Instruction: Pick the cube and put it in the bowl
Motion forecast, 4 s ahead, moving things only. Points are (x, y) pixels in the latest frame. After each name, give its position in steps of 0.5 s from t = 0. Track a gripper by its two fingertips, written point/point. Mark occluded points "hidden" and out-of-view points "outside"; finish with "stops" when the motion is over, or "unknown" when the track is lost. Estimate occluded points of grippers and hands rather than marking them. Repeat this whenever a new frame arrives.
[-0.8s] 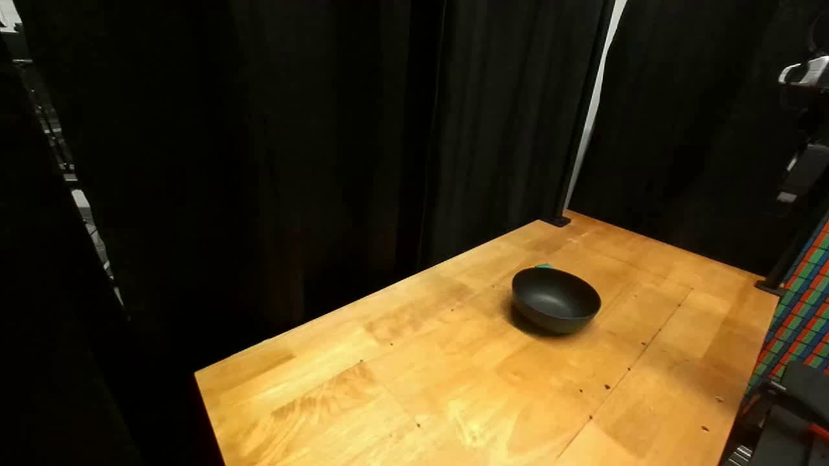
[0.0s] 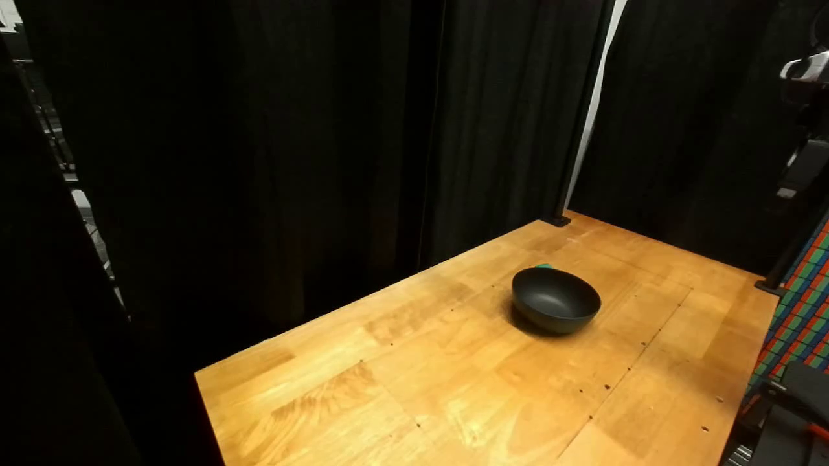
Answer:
gripper: (779, 199)/(775, 211) (758, 201)/(751, 214) (648, 213)/(628, 226) (581, 235)/(558, 241) (564, 256)/(540, 261) (557, 272)/(534, 277) (551, 276)/(538, 279) (551, 249)/(540, 250) (575, 245)/(563, 244)

